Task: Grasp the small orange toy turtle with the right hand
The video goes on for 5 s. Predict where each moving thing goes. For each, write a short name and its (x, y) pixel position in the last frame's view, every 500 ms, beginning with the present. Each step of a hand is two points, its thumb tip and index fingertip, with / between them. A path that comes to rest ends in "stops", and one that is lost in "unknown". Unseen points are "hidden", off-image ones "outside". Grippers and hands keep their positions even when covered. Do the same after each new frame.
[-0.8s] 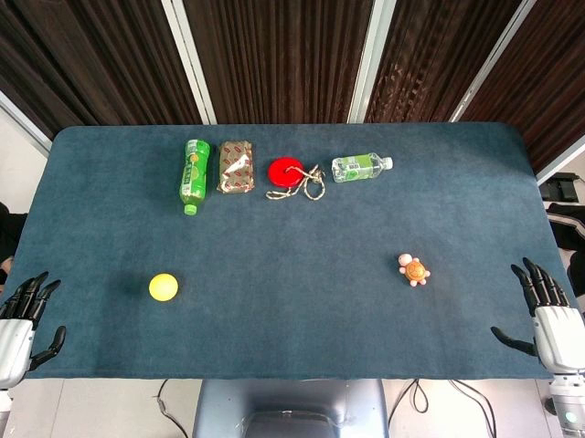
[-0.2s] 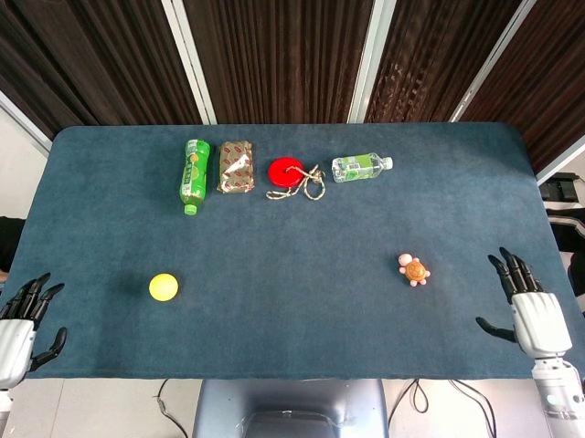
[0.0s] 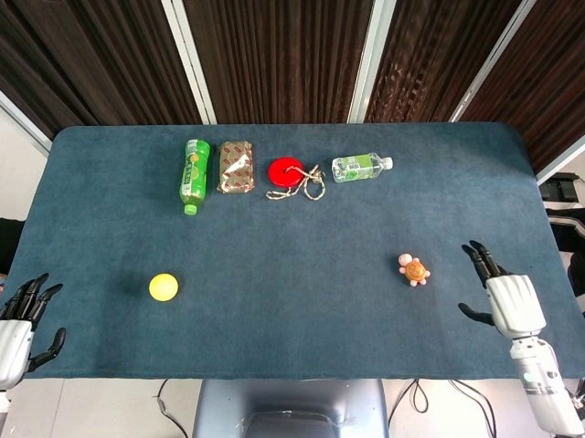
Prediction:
small orange toy turtle: (414, 270) (414, 270) (414, 271) (417, 275) (424, 280) (429, 283) (432, 284) (434, 285) (441, 290) (446, 283) (441, 280)
right robot hand: (459, 305)/(463, 245) (420, 287)/(416, 254) (413, 287)/(413, 260) (410, 286)/(415, 268) (414, 287)/(423, 276) (427, 296)/(431, 264) (439, 305)/(435, 251) (430, 302)/(428, 268) (432, 301)/(441, 288) (437, 292)/(452, 289) (436, 292)/(444, 272)

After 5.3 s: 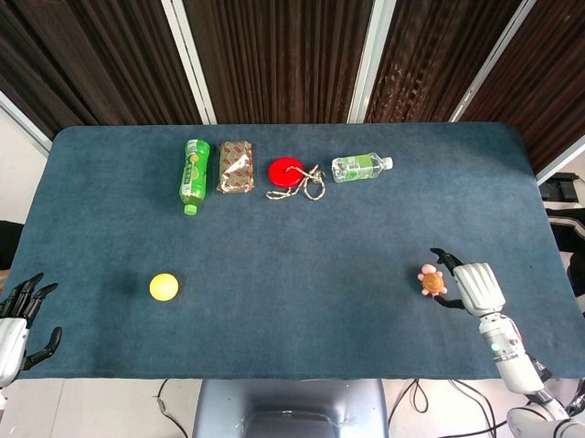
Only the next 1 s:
right robot hand: (434, 297)/(431, 249) (451, 301)/(454, 240) (510, 322)/(533, 260)

